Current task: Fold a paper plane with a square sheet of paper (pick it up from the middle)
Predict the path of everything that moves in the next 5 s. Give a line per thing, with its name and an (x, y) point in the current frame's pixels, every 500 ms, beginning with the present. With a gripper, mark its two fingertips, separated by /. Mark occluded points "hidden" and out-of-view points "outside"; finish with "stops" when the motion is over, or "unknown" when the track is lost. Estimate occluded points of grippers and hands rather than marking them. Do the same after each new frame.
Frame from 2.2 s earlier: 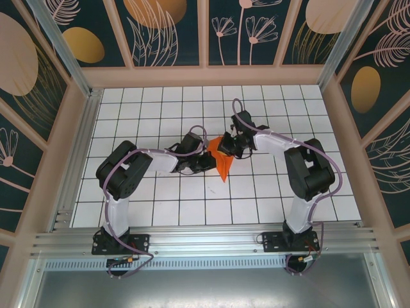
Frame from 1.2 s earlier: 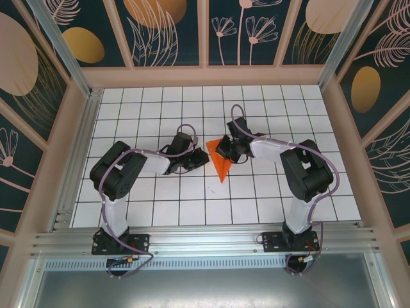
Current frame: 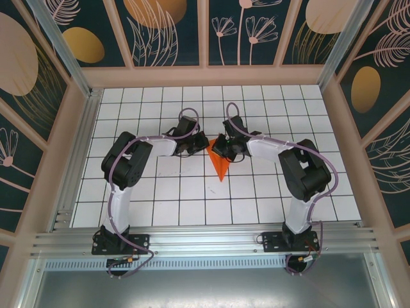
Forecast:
robot's left gripper: (207, 145)/(207, 145) (207, 145)/(207, 145) (208, 145)/(208, 145) (208, 145)/(208, 145) (208, 145)/(208, 145) (201, 150)/(204, 148) (210, 174)/(213, 171) (216, 174)/(218, 172) stops

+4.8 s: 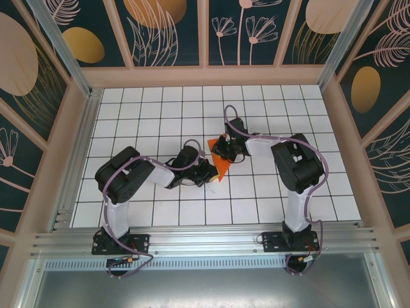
robot's left gripper: (219, 175)/(219, 175) (219, 175)/(219, 175) (219, 175)/(219, 175) (217, 173)/(219, 170) (209, 152)/(213, 148) (209, 154)/(215, 151) (206, 150)/(213, 147) (208, 152)/(214, 150) (211, 154)/(211, 154) (209, 153)/(209, 153) (208, 152)/(208, 152)
robot's right gripper: (213, 152)/(215, 153) (221, 143)/(224, 144) (222, 159)/(222, 160) (219, 159)/(221, 160) (219, 158)/(221, 159) (219, 158)/(221, 159) (219, 158)/(221, 159) (218, 158)/(220, 159) (218, 157)/(220, 159) (216, 158)/(219, 160) (216, 164)/(220, 164)

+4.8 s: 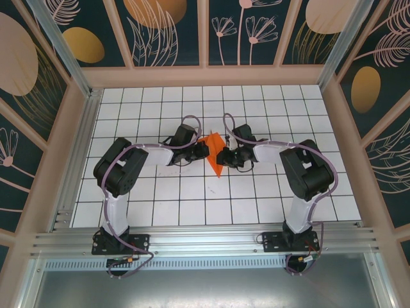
robot's right gripper: (217, 162)/(221, 163) (216, 163)/(220, 164) (214, 163)/(220, 163) (213, 162)/(218, 162) (210, 161)/(211, 161) (213, 164)/(214, 165) (212, 165)/(213, 165) (213, 169)/(215, 169) (214, 170)/(215, 171) (215, 171)/(216, 172) (215, 174)/(217, 175)

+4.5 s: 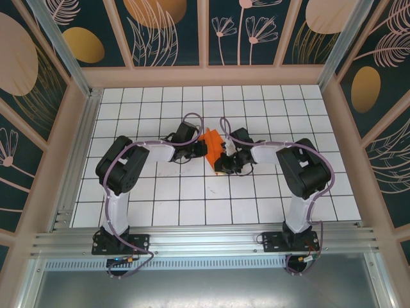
robot's left gripper: (205, 150)/(205, 150) (205, 150)/(205, 150) (205, 150)/(205, 150) (206, 150)/(206, 150) (202, 148)/(205, 147) (205, 142)/(208, 141) (211, 156)/(212, 156) (211, 153)/(213, 153) (210, 153)/(211, 153) (211, 152)/(211, 152) (214, 150)/(216, 150)

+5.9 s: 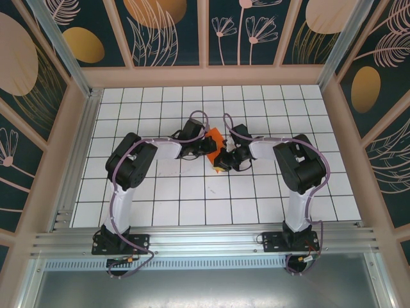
robot's left gripper: (214, 148)/(215, 147) (213, 140)/(214, 140) (212, 135)/(213, 134) (212, 126)/(214, 125) (206, 117)/(209, 117) (193, 118)/(197, 117) (195, 144)/(198, 142) (206, 150)/(207, 149) (218, 158)/(218, 158) (216, 163)/(216, 163) (215, 163)/(216, 163)
robot's right gripper: (214, 169)/(215, 169) (215, 170)/(215, 170) (214, 170)/(214, 170) (214, 170)/(214, 170) (214, 169)/(214, 169) (216, 151)/(220, 153) (211, 139)/(213, 139) (208, 146)/(208, 146) (208, 145)/(208, 145) (209, 145)/(209, 146) (211, 147)/(211, 147)

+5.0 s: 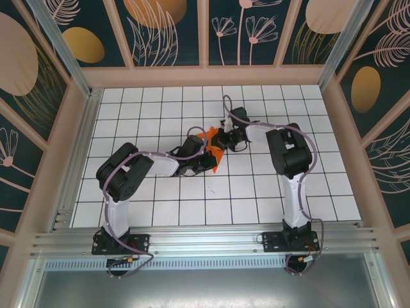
orange folded paper: (212, 146) (213, 145) (213, 145) (213, 145) (212, 145) (212, 145) (210, 146) (208, 140) (211, 134) (212, 133) (214, 133)
robot's left gripper: (215, 163)/(216, 163) (215, 163)/(216, 163) (215, 163)/(215, 163) (204, 145)/(210, 143) (200, 150)/(206, 147) (206, 146)/(207, 146) (203, 149)/(203, 149) (204, 142)/(204, 142) (207, 131)/(207, 131) stops
robot's right gripper: (211, 146)/(211, 146) (211, 131)/(211, 132) (215, 113)/(216, 113) (219, 129)/(228, 133) (213, 145)/(219, 148) (212, 143)/(218, 145) (210, 138)/(215, 140) (208, 136)/(214, 139) (213, 127)/(218, 132) (213, 126)/(214, 128) (214, 128)/(214, 128)

